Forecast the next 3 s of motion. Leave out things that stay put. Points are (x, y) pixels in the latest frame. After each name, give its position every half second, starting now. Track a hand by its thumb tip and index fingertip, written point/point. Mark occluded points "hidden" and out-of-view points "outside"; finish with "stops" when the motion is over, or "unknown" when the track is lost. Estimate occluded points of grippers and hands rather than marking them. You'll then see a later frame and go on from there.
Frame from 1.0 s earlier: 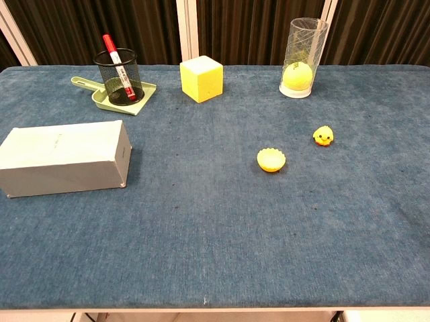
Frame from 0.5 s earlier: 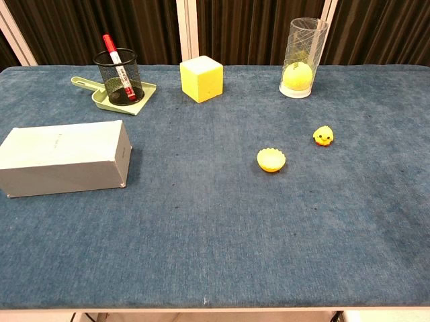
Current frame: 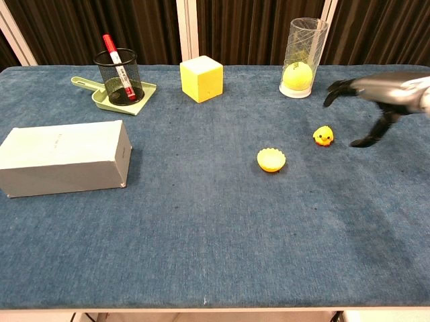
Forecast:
small yellow toy chick: (323, 136) (323, 136) (316, 128) (286, 138) (275, 150) (272, 156) (272, 156)
five-fingered robot hand: (351, 144)/(325, 105) (327, 146)/(317, 130) (319, 136)/(310, 121) (291, 147)/(280, 132) (280, 157)/(269, 143) (291, 140)/(265, 99) outside

